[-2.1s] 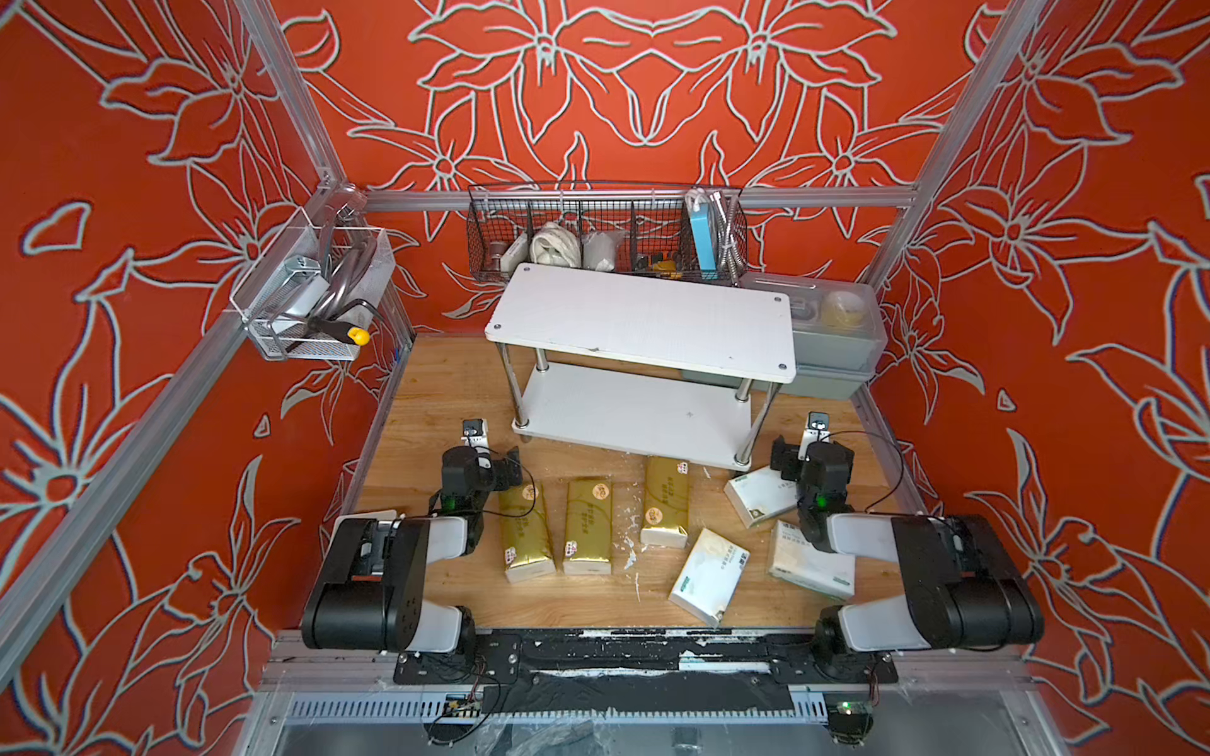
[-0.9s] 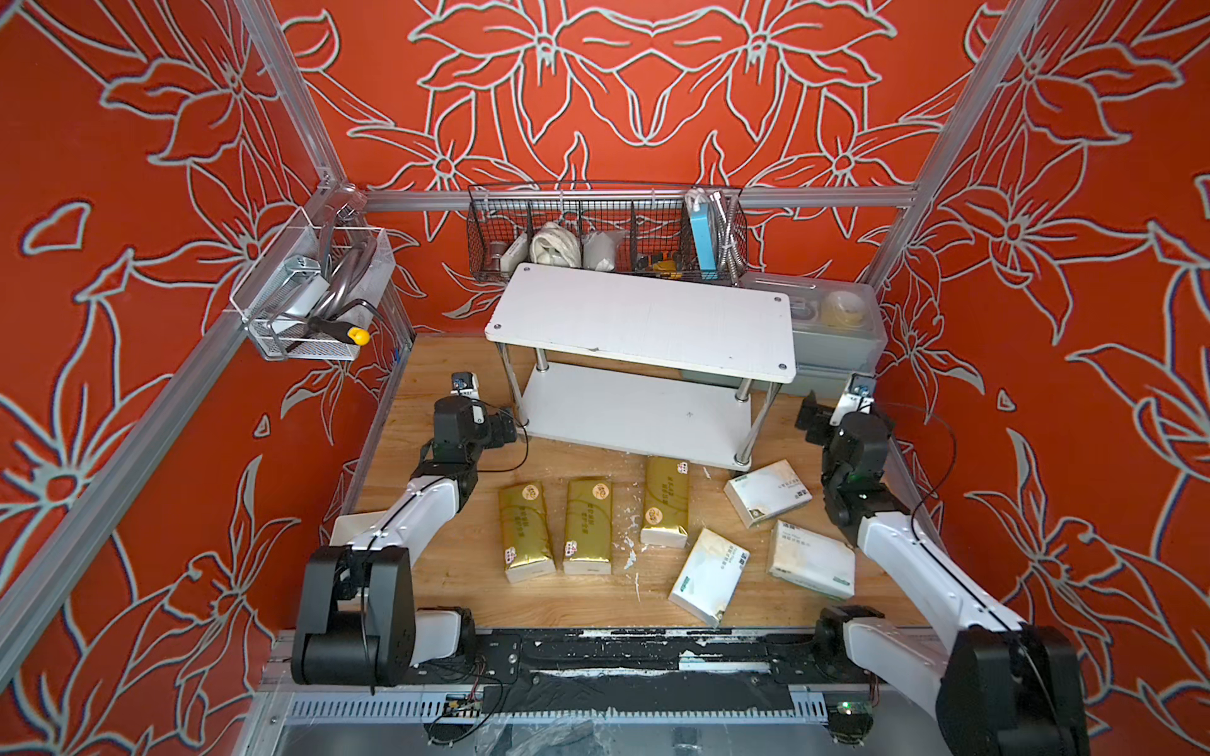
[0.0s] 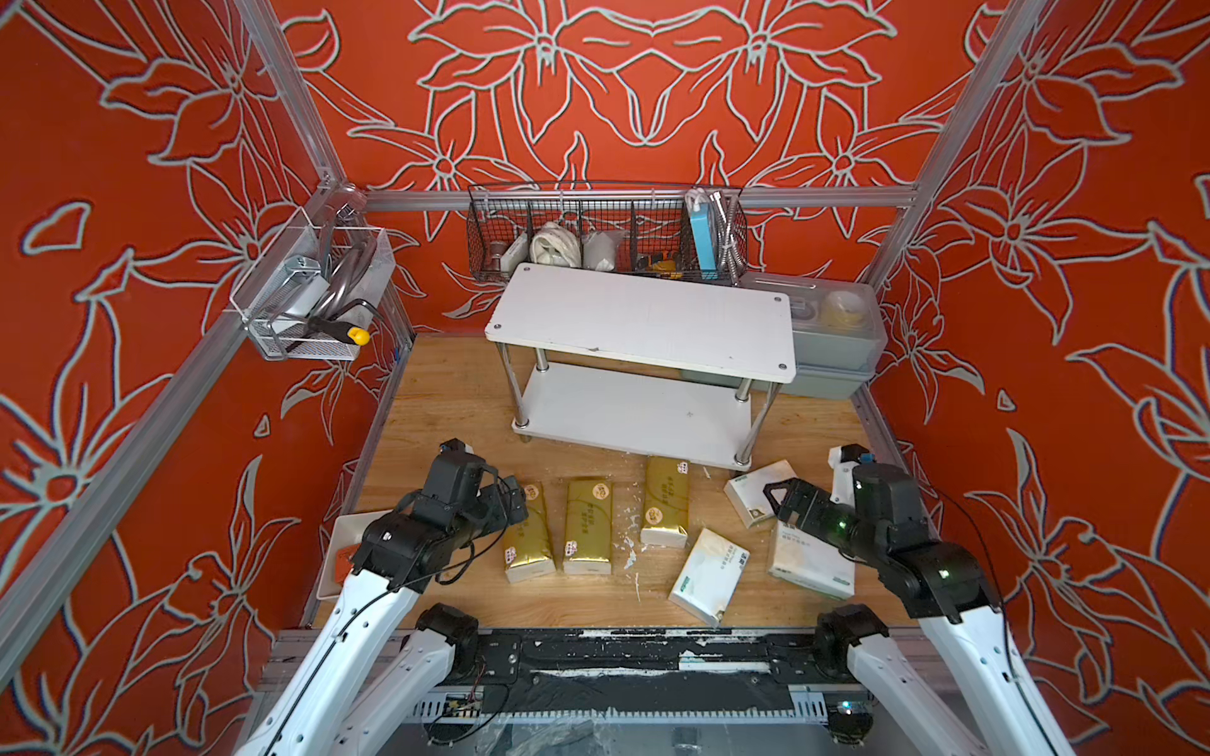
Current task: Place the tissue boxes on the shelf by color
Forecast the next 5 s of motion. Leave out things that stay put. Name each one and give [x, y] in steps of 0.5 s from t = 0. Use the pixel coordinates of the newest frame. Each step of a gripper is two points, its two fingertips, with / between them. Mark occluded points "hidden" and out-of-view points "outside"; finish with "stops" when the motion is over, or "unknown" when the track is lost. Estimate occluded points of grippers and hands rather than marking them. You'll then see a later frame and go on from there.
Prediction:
gold tissue pack: [526, 529] [526, 529] [526, 529] [526, 529] [526, 523] [533, 491] [562, 458] [576, 420] [573, 396] stops
robot's left gripper: [475, 513]/[524, 494] [491, 550]/[539, 528] [500, 547]/[548, 528] [506, 558]/[547, 543] [501, 552]/[538, 538] [505, 512]/[542, 506] [536, 472]/[570, 474] [553, 436]/[585, 439] [550, 415]/[583, 416] [557, 404]/[594, 404] [554, 403]/[597, 405]
robot's right gripper: [767, 490]/[808, 510] [745, 524]/[789, 530] [718, 527]/[762, 525] [705, 522]/[749, 519] [705, 521]/[749, 517] [703, 522]/[747, 518] [695, 523]/[737, 520] [677, 535]/[719, 528] [677, 540]/[721, 533] [684, 541]/[728, 534] [687, 542]/[732, 535]

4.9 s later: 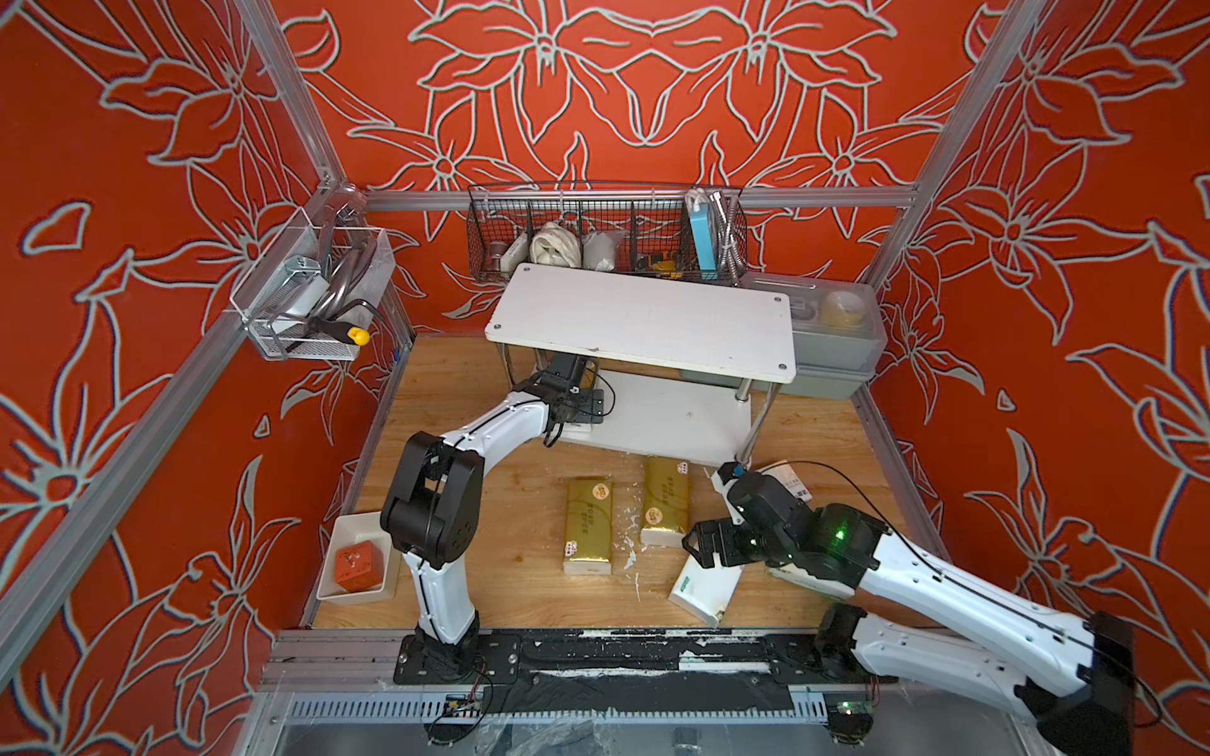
gold tissue pack: [588, 524] [588, 524] [588, 524] [588, 524] [588, 524] [588, 524] [588, 524] [590, 514] [600, 486] [623, 445] [634, 418]
robot's left gripper: [554, 404]/[597, 405] [541, 412]/[587, 413] [528, 446]/[575, 441] [539, 517]/[588, 511] [556, 543]/[608, 541] [567, 547]/[617, 548] [570, 549]/[612, 549] [561, 540]/[600, 543] [576, 508]/[617, 516] [601, 465]/[641, 473] [614, 439]/[652, 446]
robot's right gripper: [687, 543]/[732, 536] [687, 542]/[732, 535] [684, 543]/[729, 534] [682, 539]/[729, 529] [678, 531]/[724, 522] [676, 522]/[719, 514] [686, 531]/[727, 523] [688, 539]/[725, 530] [685, 535]/[713, 521] stops

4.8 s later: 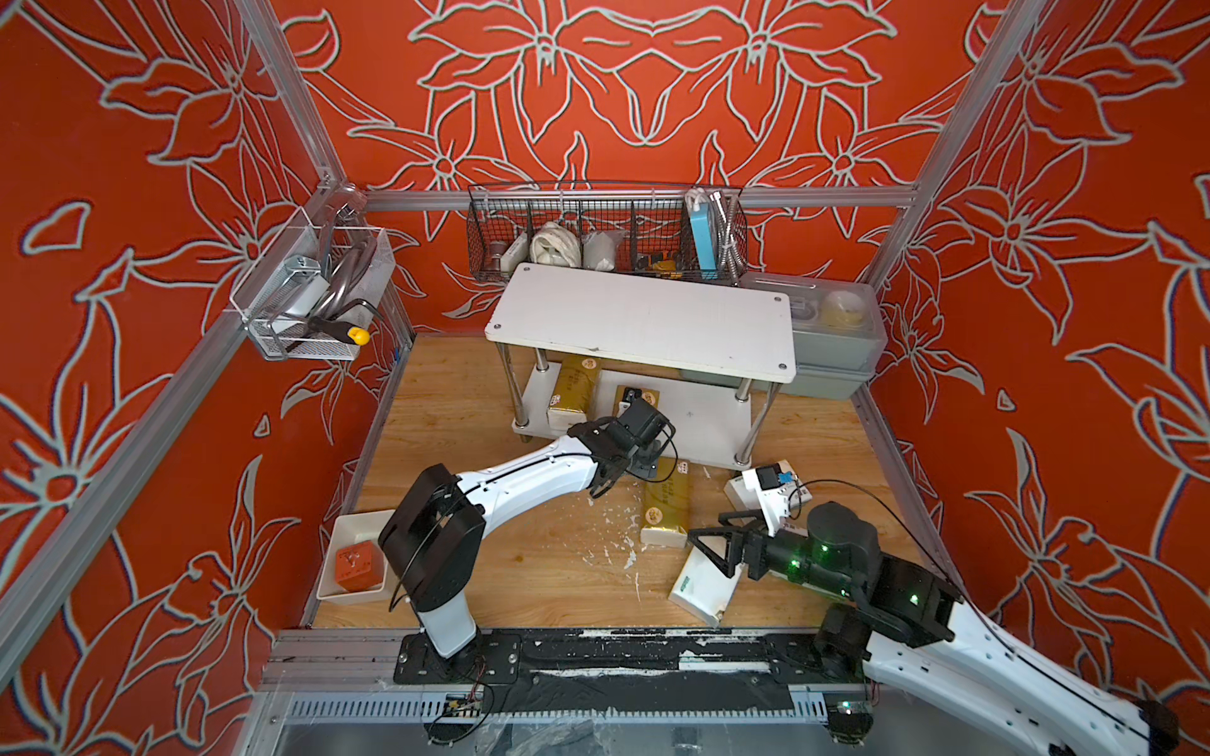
gold tissue pack: [631, 425] [637, 408] stops
robot's left gripper: [611, 447]/[649, 454] [615, 427]/[652, 433] [620, 413]/[657, 421] [618, 410]/[661, 419] [610, 423]/[655, 432] [610, 470]/[659, 480] [624, 511]/[674, 518] [644, 520]/[695, 527] [643, 527]/[692, 535] [648, 525]/[686, 534] [637, 523]/[674, 533]
robot's right gripper: [690, 534]/[717, 520] [693, 531]/[721, 517] [695, 532]/[724, 519] [697, 533]/[727, 520] [700, 528]/[732, 517] [713, 526]/[749, 517] [721, 532]/[762, 527] [728, 537]/[770, 534] [729, 538]/[771, 535] [729, 539]/[771, 536] [725, 538]/[762, 532]

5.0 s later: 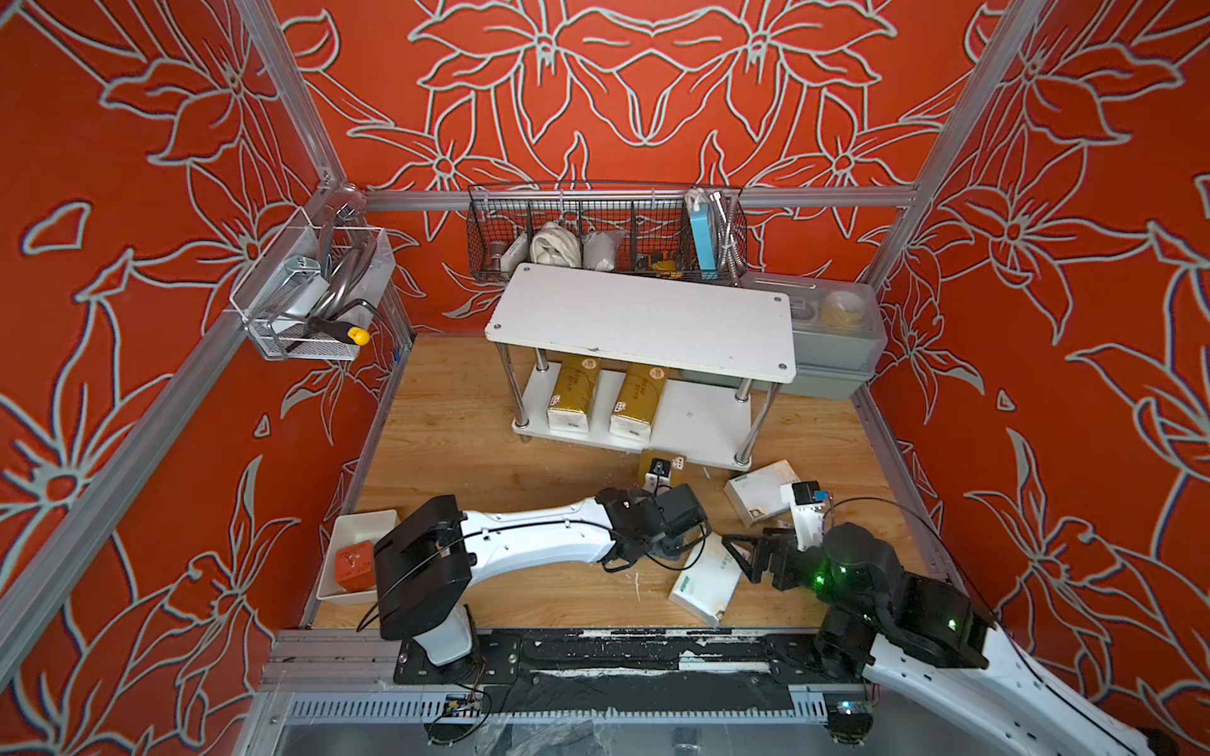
gold tissue pack: [656, 495] [676, 471] [692, 449] [696, 428] [697, 414] stops
robot's left gripper: [637, 523]/[674, 533] [659, 502]/[697, 514] [669, 470]/[705, 482] [675, 454]/[710, 465] [681, 436]/[716, 446] [675, 426]/[714, 436] [673, 435]/[718, 447] [678, 454]/[727, 470] [663, 501]/[714, 518] [673, 563]/[724, 594] [687, 576]/[739, 608]
robot's right gripper: [725, 538]/[762, 532] [724, 534]/[758, 525] [734, 538]/[768, 530] [736, 537]/[770, 530] [739, 540]/[774, 533] [741, 539]/[777, 534] [742, 538]/[777, 533] [745, 542]/[783, 537] [767, 543]/[806, 543] [783, 542]/[825, 551] [803, 541]/[844, 554]

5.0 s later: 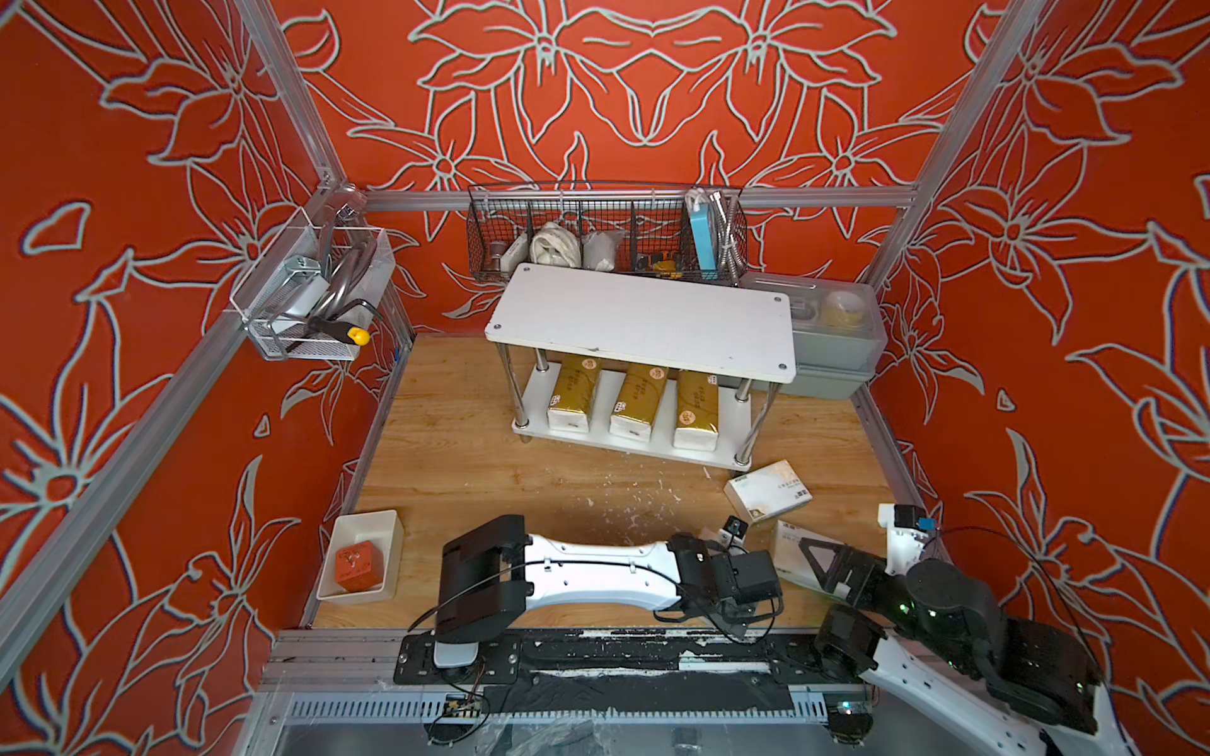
white tissue pack: [709, 575] [709, 575] [709, 575] [701, 563] [688, 542] [633, 478] [587, 394] [564, 306] [560, 275] [560, 285] [560, 291]
robot's left gripper: [687, 576]/[739, 608] [685, 571]/[735, 601] [677, 577]/[723, 604] [679, 578]/[717, 600] [656, 548]/[698, 565] [596, 503]/[641, 514] [548, 419]/[598, 426] [534, 325]/[585, 330] [533, 291]/[582, 297] [532, 300]/[579, 305] [534, 304]/[586, 311]
robot's right gripper: [803, 541]/[844, 554] [810, 543]/[850, 555] [809, 543]/[849, 554] [805, 550]/[841, 555] [775, 558]/[799, 548] [724, 554]/[740, 534] [692, 529]/[706, 509] [665, 501]/[680, 484] [665, 500]/[680, 482] stops

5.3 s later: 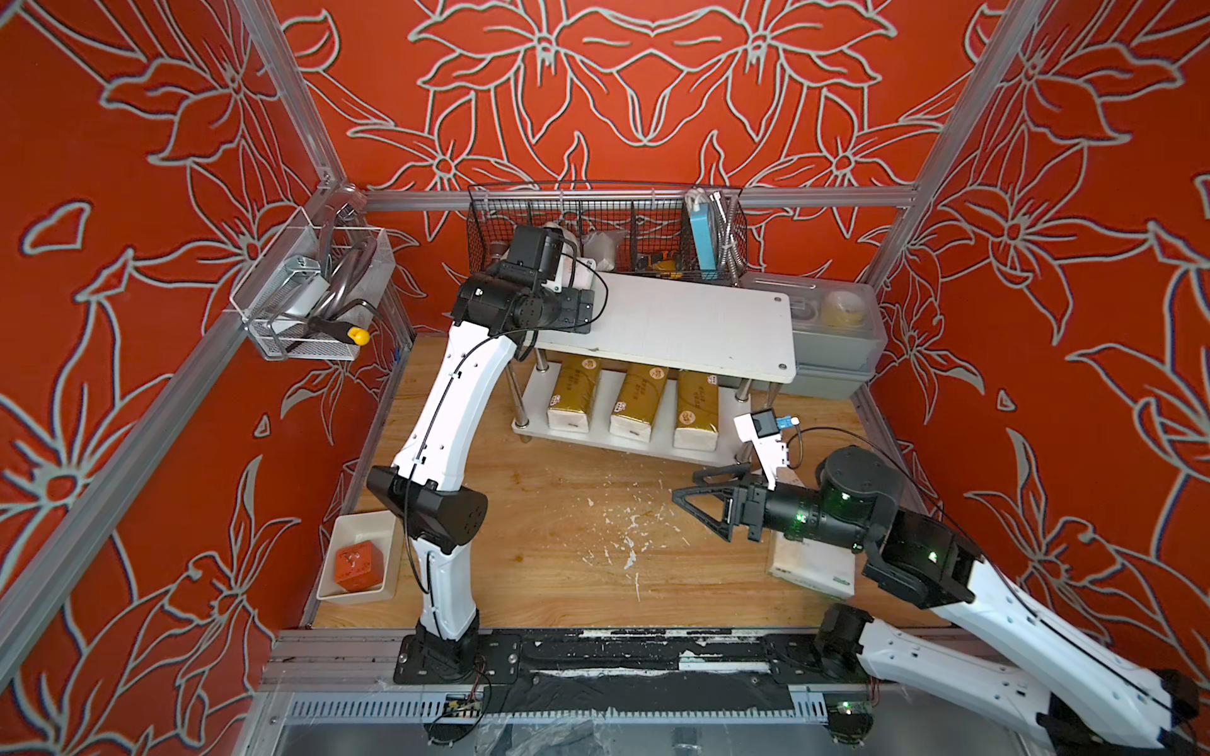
white tissue pack: [813, 559] [813, 559] [813, 559] [813, 559] [813, 559] [813, 559] [813, 559] [806, 559] [788, 558] [767, 558] [740, 550]
robot's left gripper: [533, 303]/[586, 309] [527, 301]/[583, 304] [594, 412]/[648, 433] [644, 488]/[692, 521] [658, 501]/[705, 534] [617, 500]/[665, 525] [611, 507]/[659, 531] [608, 504]/[656, 529] [607, 505]/[656, 529] [605, 509]/[654, 531] [601, 514]/[650, 534]
robot's right gripper: [676, 496]/[692, 479] [691, 491]/[713, 478] [746, 506]/[779, 506] [787, 537]/[834, 558] [777, 547]/[836, 563] [777, 529]/[835, 550] [817, 519]/[868, 558] [825, 521]/[867, 566] [796, 521]/[831, 569] [774, 528]/[807, 576] [743, 530]/[779, 574]

